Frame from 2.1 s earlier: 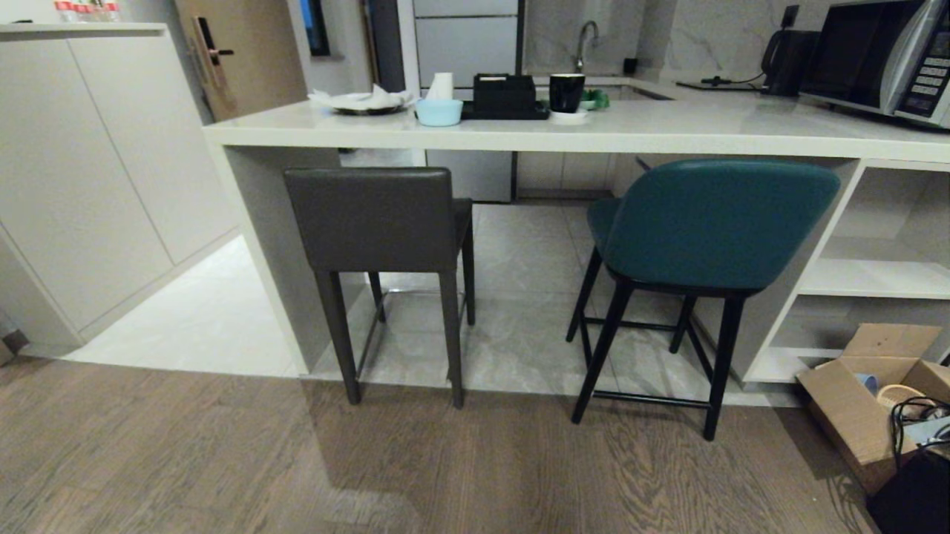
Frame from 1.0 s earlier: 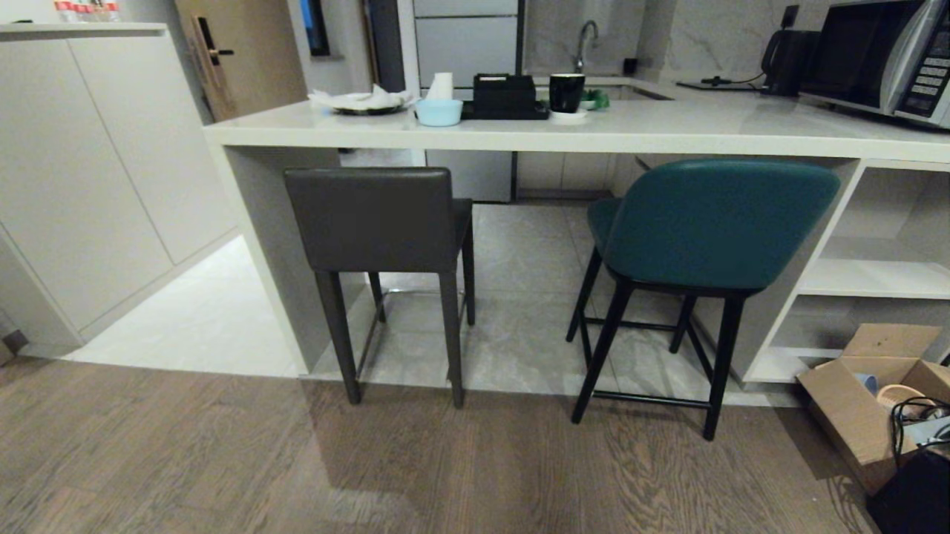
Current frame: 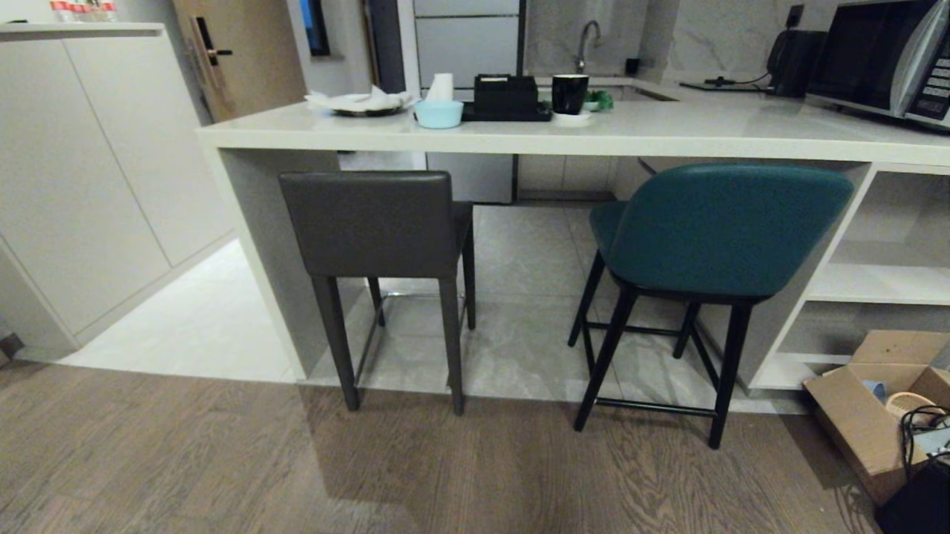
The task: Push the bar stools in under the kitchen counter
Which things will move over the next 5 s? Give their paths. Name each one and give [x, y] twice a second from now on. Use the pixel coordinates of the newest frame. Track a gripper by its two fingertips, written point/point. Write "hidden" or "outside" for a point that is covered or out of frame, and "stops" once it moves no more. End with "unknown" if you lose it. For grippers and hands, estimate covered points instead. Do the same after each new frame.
dark gray leather bar stool: [383, 268] [374, 290] [366, 312] [359, 329] [361, 330] [375, 331] [427, 330] [479, 329] [513, 328] stops

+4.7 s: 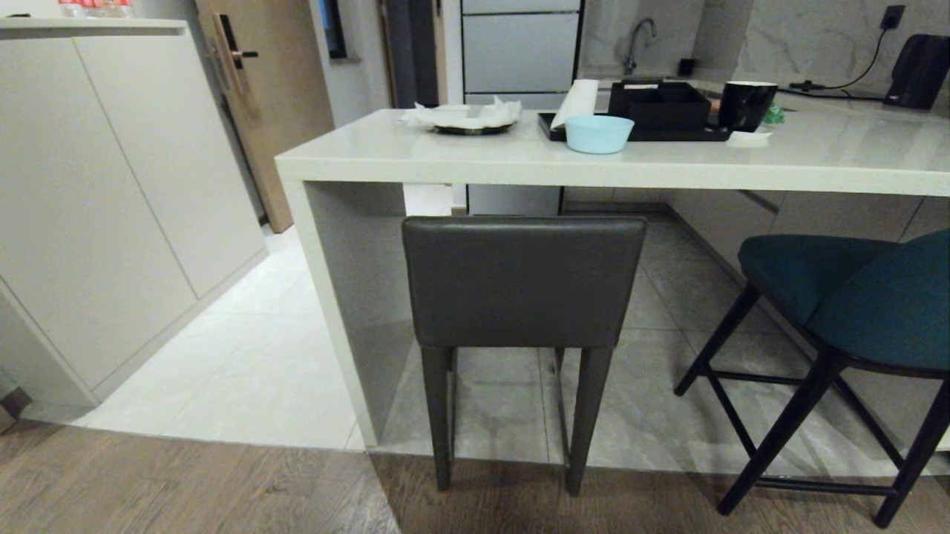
dark gray leather bar stool: [520, 328] [520, 328] [520, 328] [520, 328] [520, 328] [525, 355] [536, 387] [539, 395] stops
robot's left gripper: outside outside outside outside outside outside outside outside outside [118, 390]/[120, 392] [264, 423]/[265, 426]
robot's right gripper: outside outside outside outside outside outside outside outside outside [936, 441]/[937, 440] [852, 471]/[853, 469]

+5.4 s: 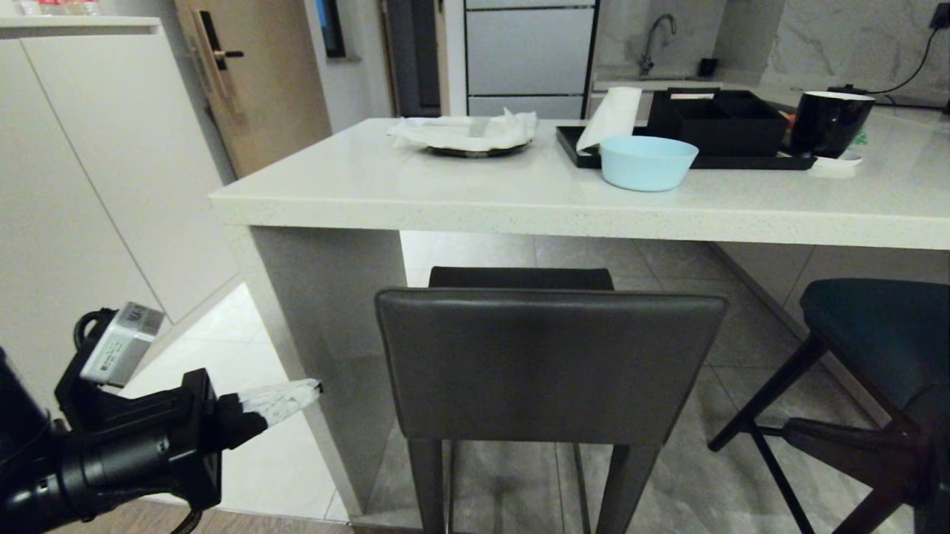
robot's left gripper: [317, 379]/[318, 381] [348, 383]/[358, 414] [370, 350]/[376, 393] [385, 325]/[394, 368] [408, 335]/[417, 383] [419, 338]/[427, 387] [426, 335]/[441, 383] [437, 340]/[456, 389] stops
robot's right gripper: [783, 417]/[786, 411] [760, 424]/[751, 387] [727, 392]/[721, 352] [690, 368]/[687, 326] [642, 368]/[637, 323] [641, 362]/[639, 318] [639, 367]/[638, 323] [637, 367]/[637, 323] [633, 366]/[636, 322] [633, 367]/[635, 323] [632, 390]/[633, 342]

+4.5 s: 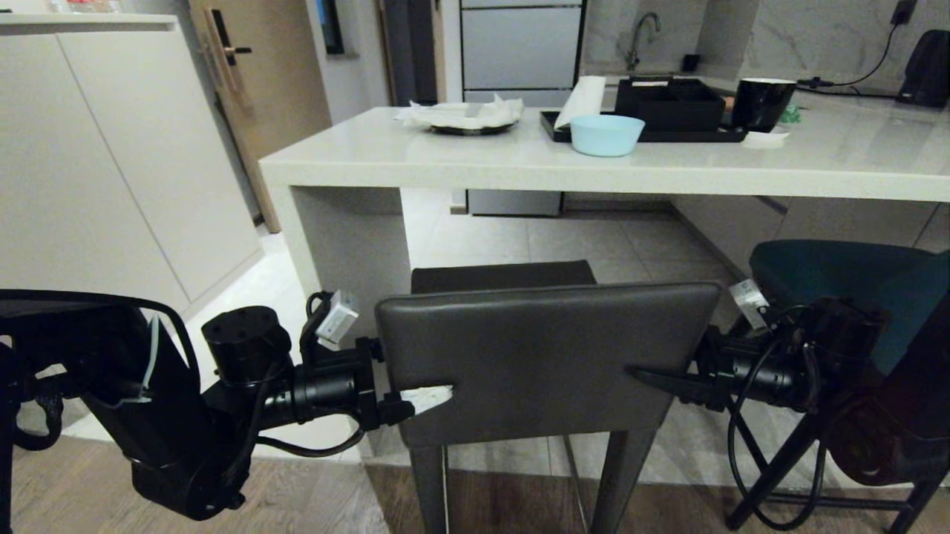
robot's left gripper: [435, 338]/[454, 387] [436, 338]/[454, 387] [438, 342]/[457, 392] [439, 341]/[457, 392] [418, 332]/[437, 377] [365, 334]/[386, 374] [299, 313]/[341, 345] [199, 305]/[281, 303] [203, 325]/[292, 326] [234, 342]/[319, 357] [310, 328]/[385, 355]
robot's right gripper: [633, 367]/[635, 323] [632, 388]/[634, 341] [635, 399]/[634, 350] [637, 399]/[637, 352] [643, 393]/[644, 346] [701, 354]/[705, 325] [752, 325]/[780, 314] [821, 304]/[897, 308] [864, 296]/outside [872, 315]/outside [842, 423]/[903, 389]

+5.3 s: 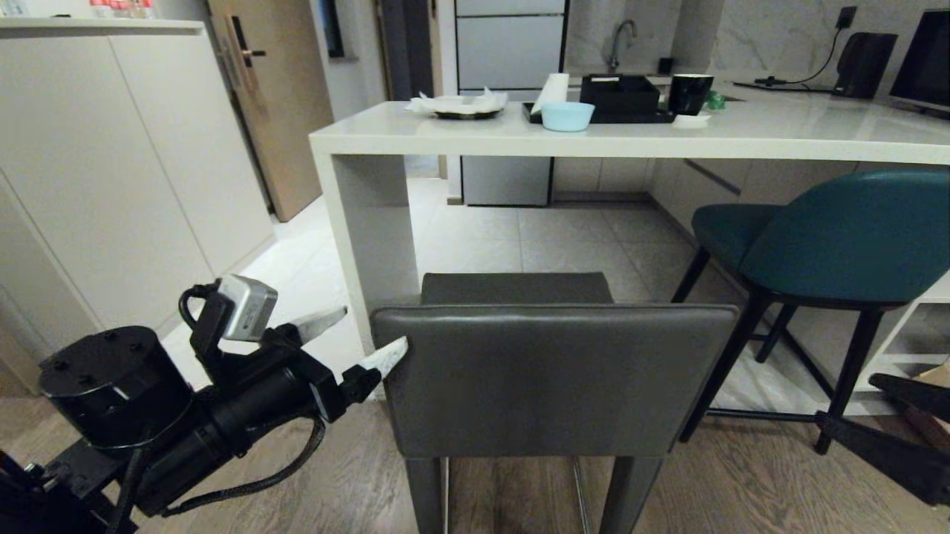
dark gray leather bar stool: [540, 403] [540, 403] [540, 403] [543, 401] [553, 394] [555, 389] [536, 385] [529, 383] stops
robot's left gripper: [345, 303]/[406, 335] [379, 303]/[433, 338] [397, 312]/[449, 354] [397, 313]/[449, 356] [437, 323]/[490, 376] [460, 333]/[515, 393] [486, 344]/[545, 413] [457, 322]/[514, 376] [309, 287]/[373, 301] [241, 284]/[317, 285] [147, 262]/[237, 262]
robot's right gripper: [812, 404]/[866, 366] [729, 356]/[787, 329] [691, 353]/[750, 329] [677, 336]/[739, 314] [671, 346]/[733, 325] [658, 332]/[718, 315] [641, 324]/[699, 309] [647, 321]/[707, 307] [689, 293]/[760, 280] [765, 268]/[855, 264] [908, 268]/outside

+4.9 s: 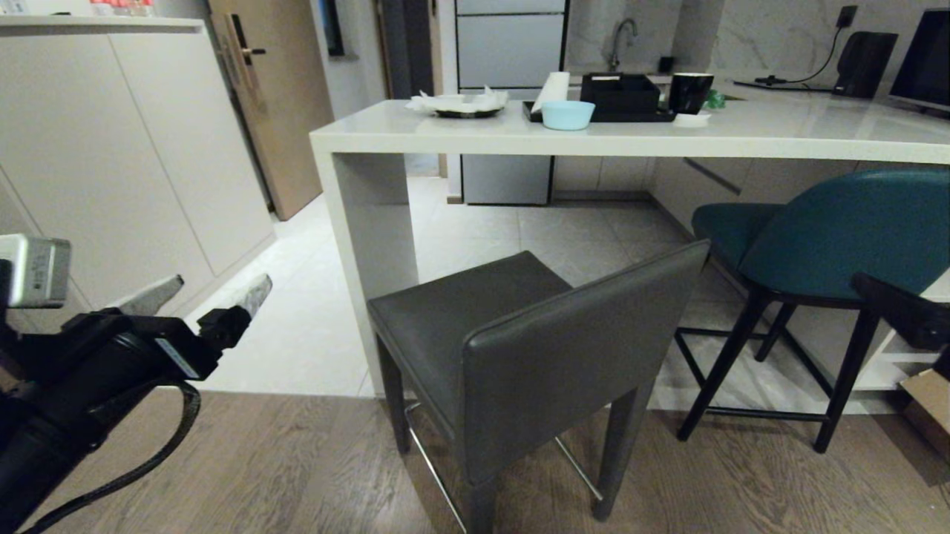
robot's left gripper: [185, 272]/[270, 271] outside/[88, 302] outside outside outside outside outside outside outside stops
robot's right gripper: [850, 265]/outside outside outside outside outside outside outside outside outside stops

